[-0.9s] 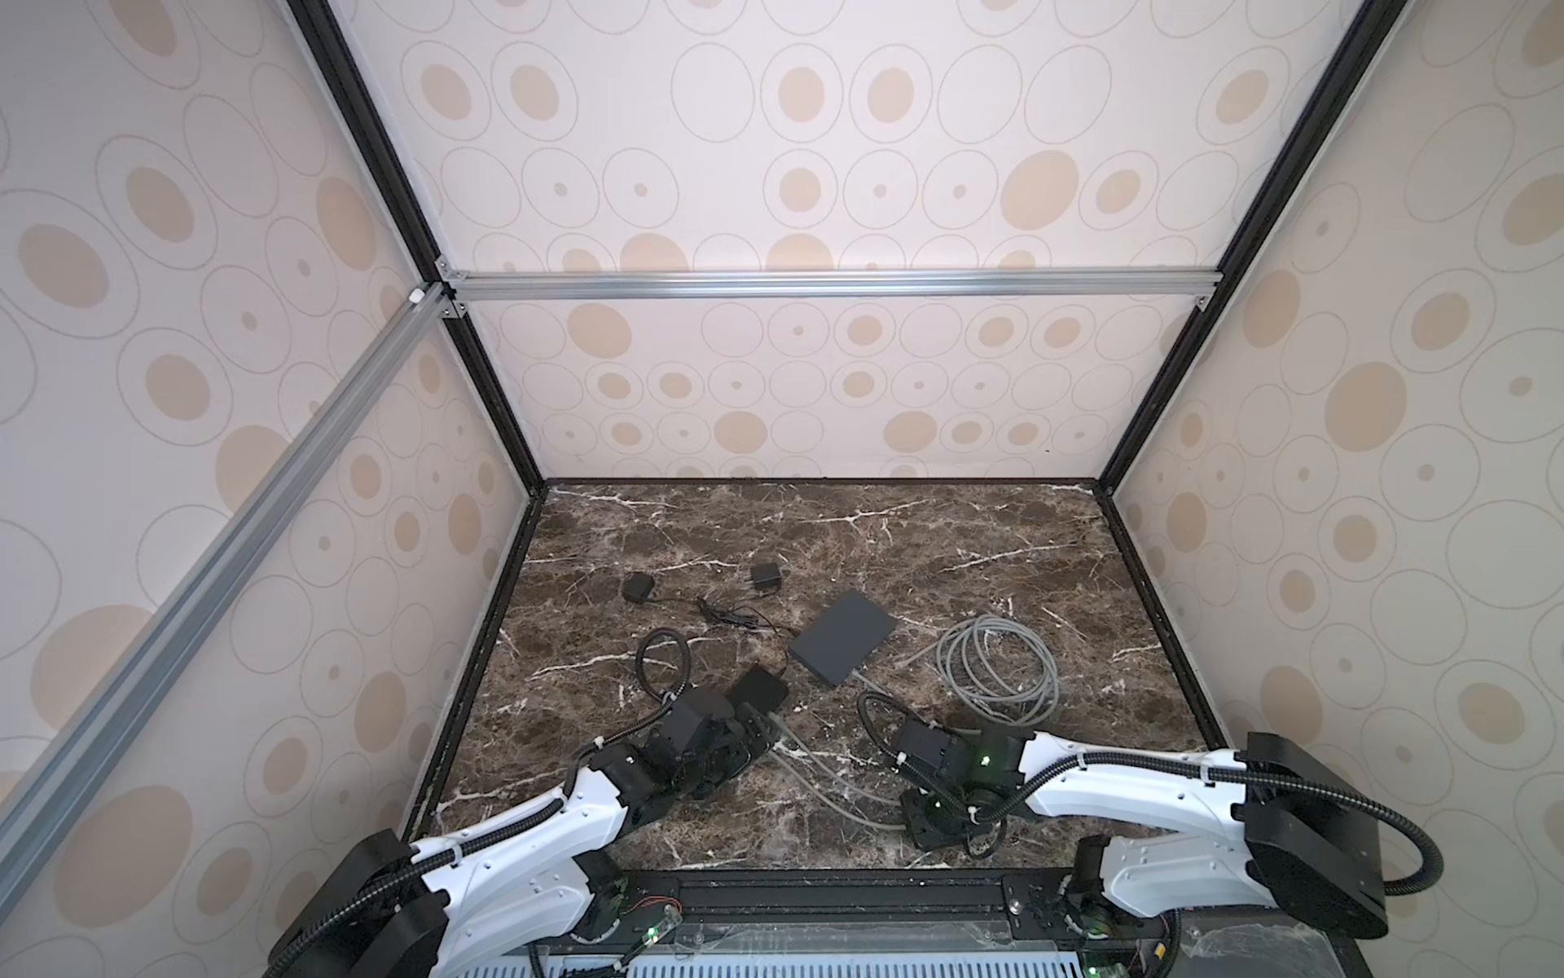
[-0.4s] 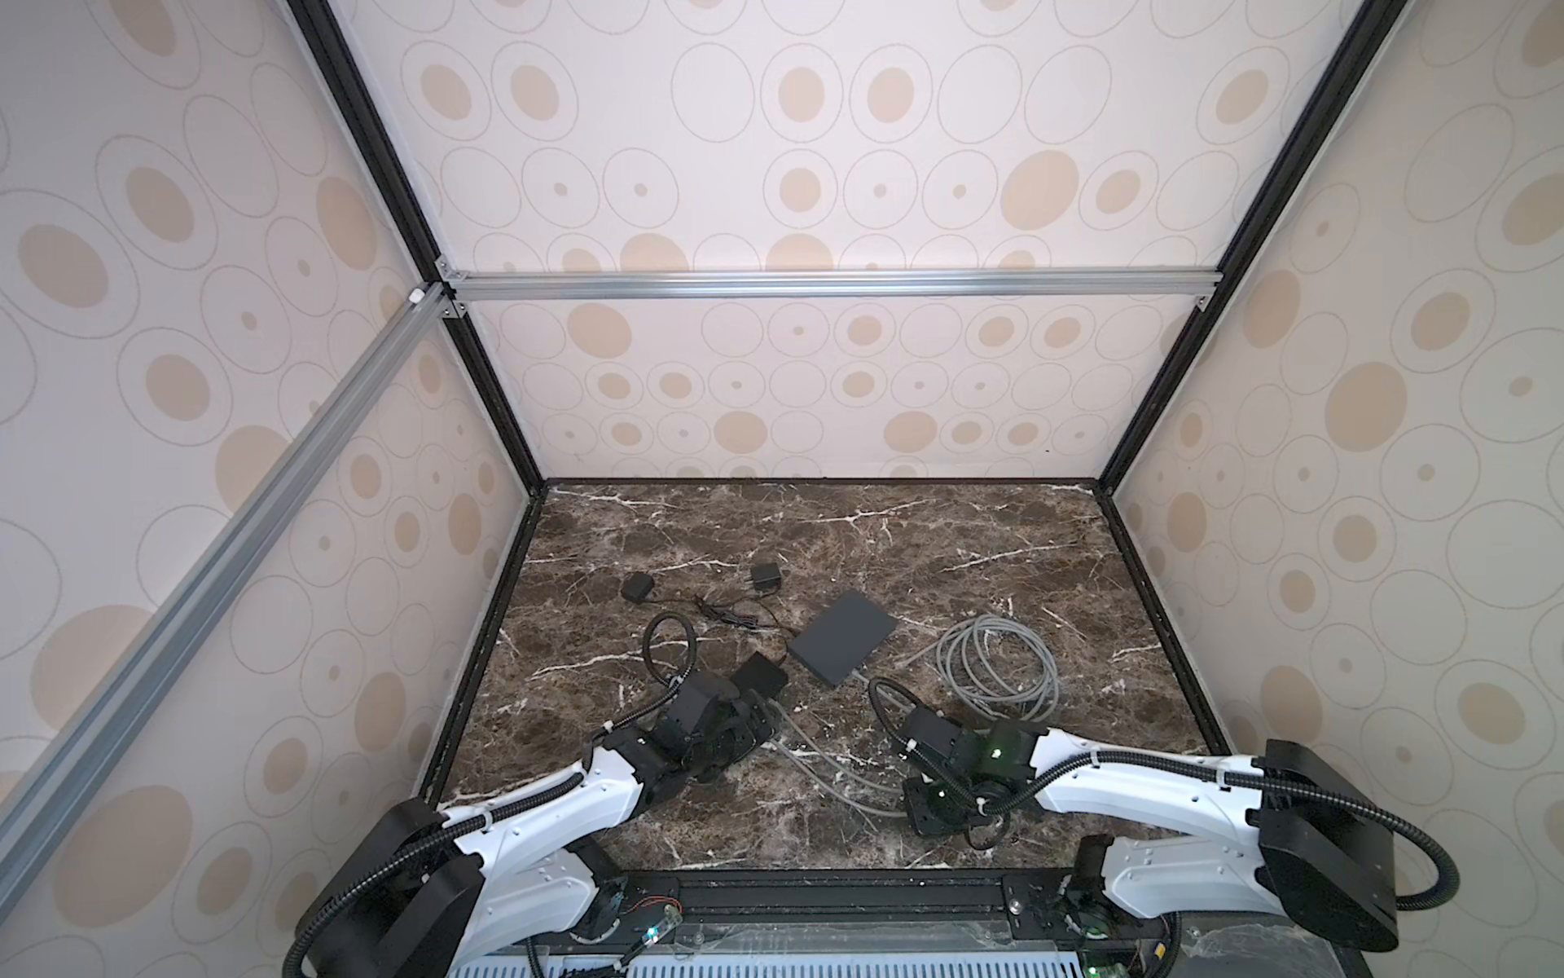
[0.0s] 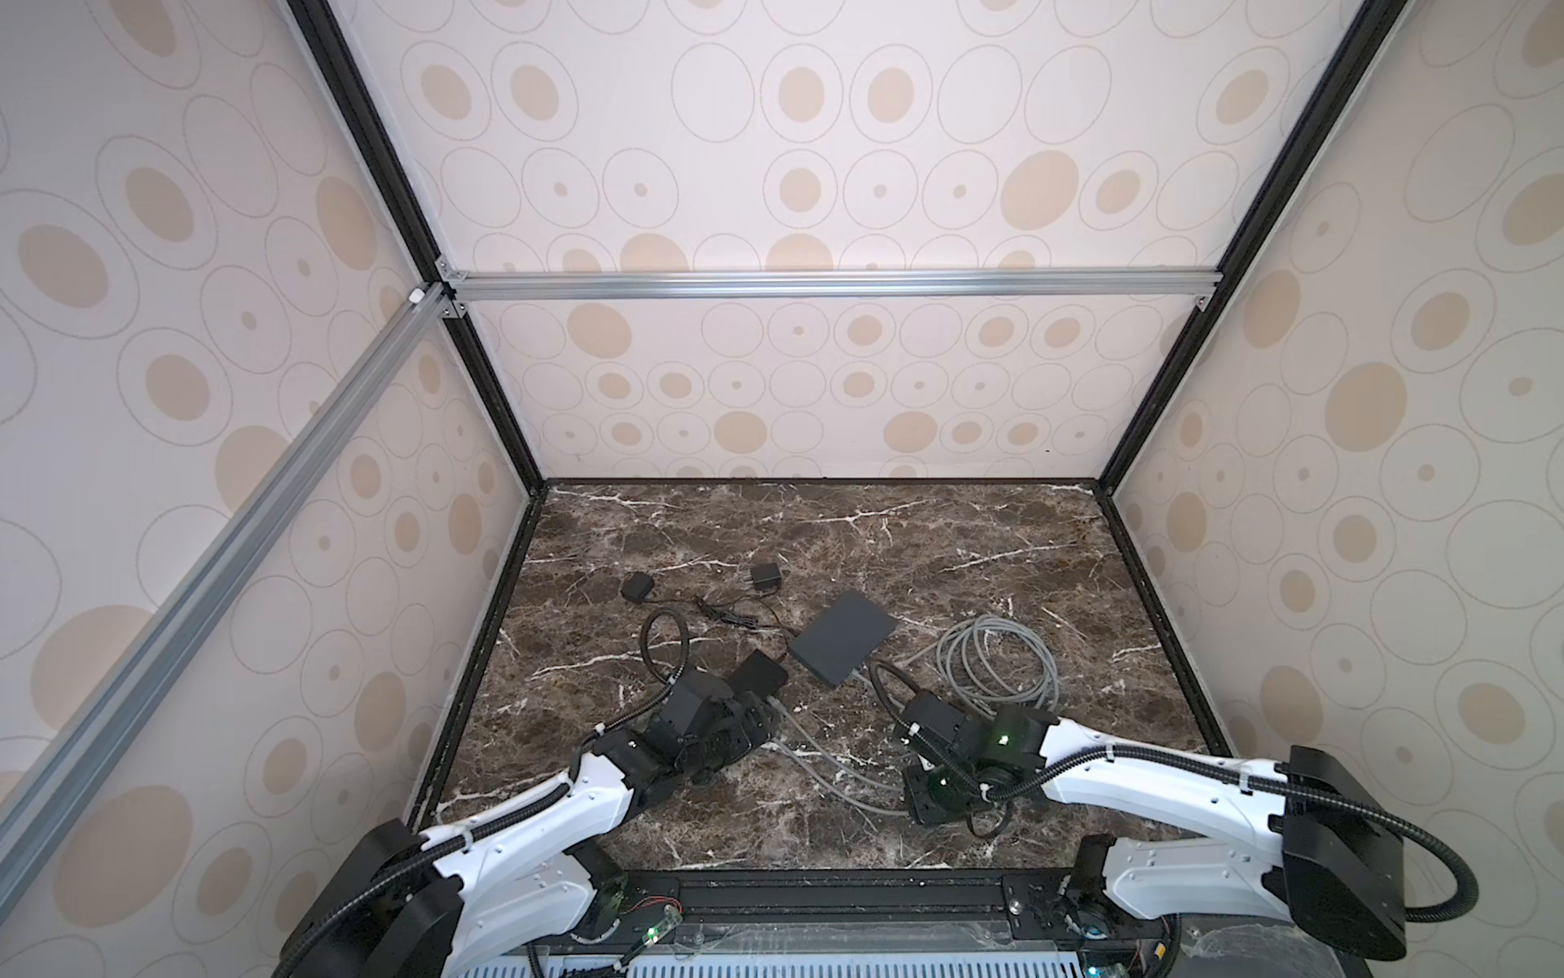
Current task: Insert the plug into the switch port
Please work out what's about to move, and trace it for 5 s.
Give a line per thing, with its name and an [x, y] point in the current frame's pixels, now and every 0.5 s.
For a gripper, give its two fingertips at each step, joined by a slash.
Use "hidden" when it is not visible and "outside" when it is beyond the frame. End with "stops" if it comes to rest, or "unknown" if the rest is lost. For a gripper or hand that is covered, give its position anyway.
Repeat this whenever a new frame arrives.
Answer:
grey ethernet cable with plug: [845, 773] [853, 773] [863, 773] [864, 769] [866, 766] [870, 763] [873, 763] stops
left gripper: [767, 721]/[728, 687] [782, 702]/[749, 674] [799, 685]/[772, 660] [785, 680]/[771, 650] [771, 676]/[771, 639] [748, 675]/[758, 619] [723, 699]/[732, 635] [701, 717]/[708, 648] [687, 708]/[691, 650] [673, 694]/[675, 650] [658, 668]/[659, 636]
right gripper: [921, 817]/[911, 785] [952, 812]/[942, 780] [980, 831]/[970, 797] [970, 816]/[957, 780] [959, 800]/[944, 764] [943, 770]/[929, 729] [957, 762]/[946, 722] [968, 749]/[961, 712] [970, 719]/[964, 691] [980, 676]/[977, 650] [989, 654]/[986, 627]

